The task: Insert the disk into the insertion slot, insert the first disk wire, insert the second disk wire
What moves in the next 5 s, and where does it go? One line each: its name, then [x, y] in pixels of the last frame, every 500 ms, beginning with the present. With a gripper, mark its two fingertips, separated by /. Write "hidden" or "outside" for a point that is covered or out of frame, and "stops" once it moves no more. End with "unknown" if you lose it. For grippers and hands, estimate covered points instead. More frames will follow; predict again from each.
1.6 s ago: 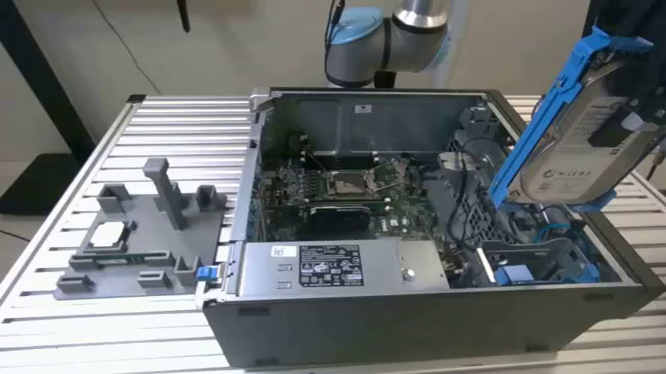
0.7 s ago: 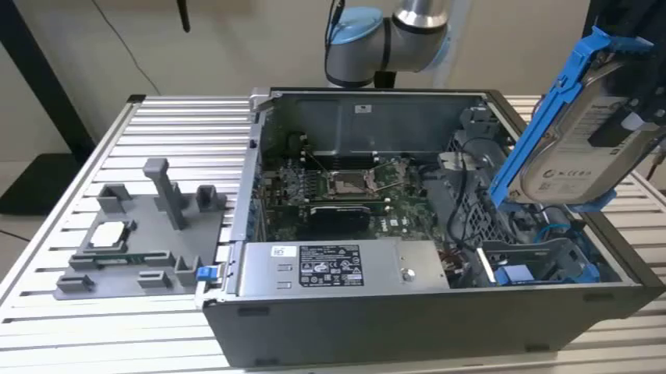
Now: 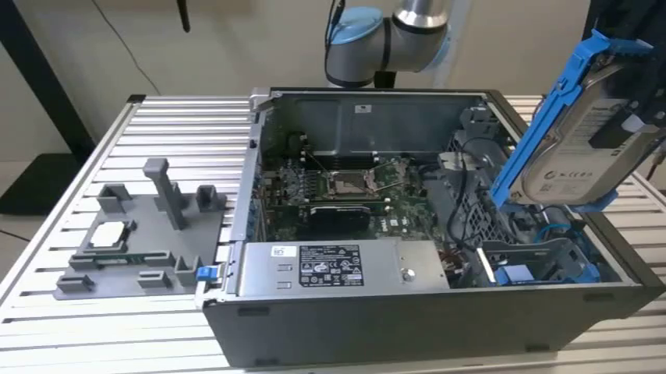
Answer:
hard disk in blue caddy: [596, 127] [597, 131] [597, 136] [596, 140] [595, 143] [592, 149] [588, 153] [585, 157] [583, 161] stops
gripper: [593, 135]/[593, 135] [595, 138]/[595, 138] [596, 141]/[596, 141] [595, 144]/[595, 144] [593, 148]/[593, 148] [590, 152]/[590, 152] [587, 157]/[587, 157] [584, 161]/[584, 161] [582, 165]/[582, 165] [580, 171]/[580, 171] [580, 171]/[580, 171]

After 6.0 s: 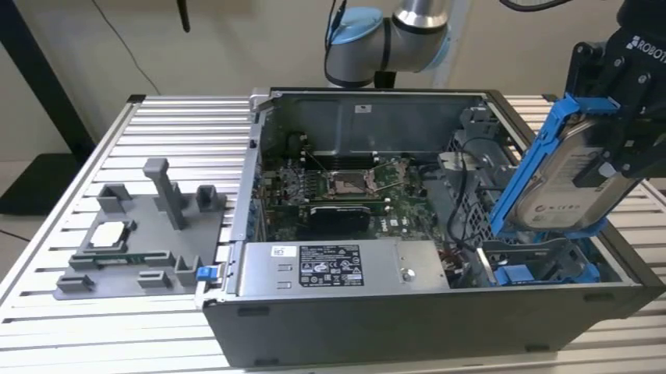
hard disk in blue caddy: [579, 170] [575, 175] [572, 180] [572, 180] [571, 182] [569, 186] [566, 193] [564, 198] [564, 201] [563, 204] [562, 208]
gripper: [577, 175]/[577, 175] [575, 179]/[575, 179] [572, 182]/[572, 182] [572, 183]/[572, 183] [571, 184]/[571, 184] [569, 188]/[569, 188] [566, 194]/[566, 194] [565, 199]/[565, 199] [566, 202]/[566, 202] [566, 204]/[566, 204] [565, 207]/[565, 207]

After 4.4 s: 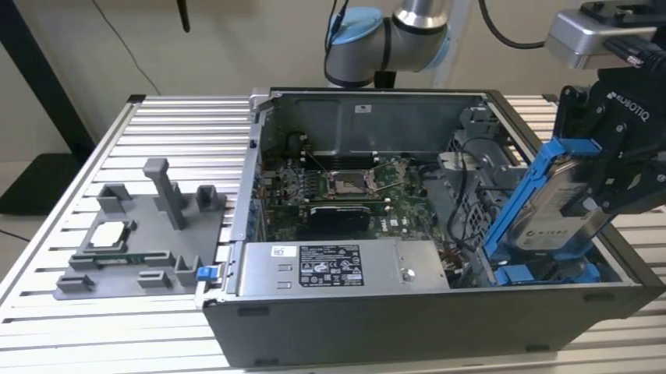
hard disk in blue caddy: [563, 204] [562, 207] [561, 211] [557, 216] [554, 221] [551, 225] [549, 228] [547, 231] [527, 264] [517, 280] [517, 280]
gripper: [566, 204]/[566, 204] [566, 207]/[566, 207] [563, 210]/[563, 210] [559, 216]/[559, 216] [554, 222]/[554, 222] [550, 227]/[550, 227] [546, 232]/[546, 232] [546, 233]/[546, 233] [533, 195]/[575, 258] [538, 187]/[582, 251] [545, 176]/[592, 239]

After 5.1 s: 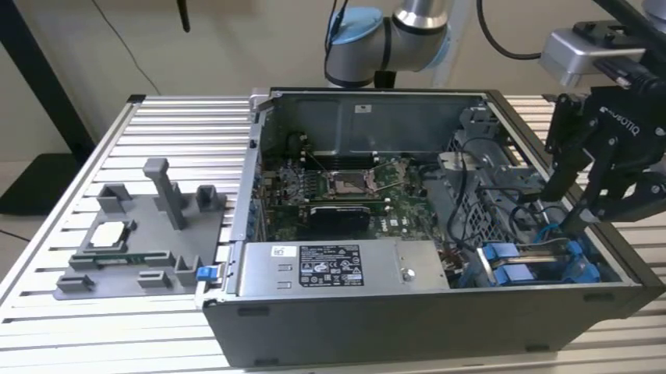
gripper: [545, 174]/[593, 237] [538, 169]/[585, 231] [529, 160]/[572, 219] [524, 160]/[565, 218] [520, 163]/[562, 220] stops

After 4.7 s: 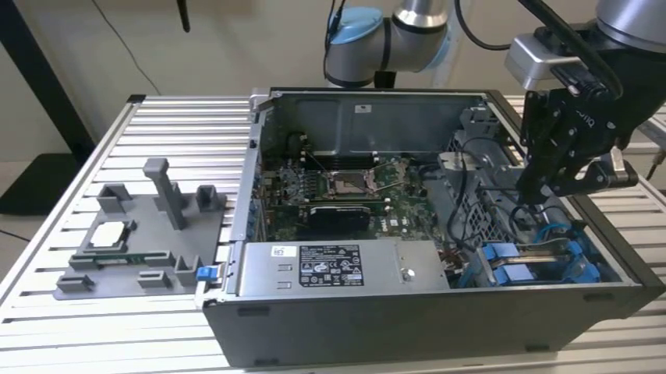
black disk cable: [496, 190] [496, 190] [496, 190] [496, 190] [496, 190] [498, 192] [501, 195] [508, 199] [513, 201] [516, 201] [518, 202]
gripper: [517, 157]/[557, 216] [517, 159]/[557, 219] [516, 158]/[556, 219] [529, 193]/[529, 193] [529, 193]/[529, 193] [530, 196]/[530, 196] [535, 206]/[535, 206] [542, 215]/[542, 215] [547, 219]/[547, 219] [552, 223]/[552, 223] [555, 224]/[555, 224]

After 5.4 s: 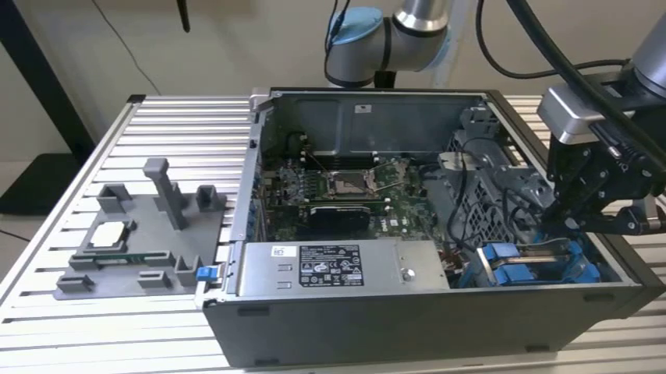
gripper: [555, 224]/[555, 224] [555, 224]/[555, 224] [557, 224]/[557, 224] [557, 227]/[557, 227] [556, 230]/[556, 230] [555, 233]/[555, 233] stops

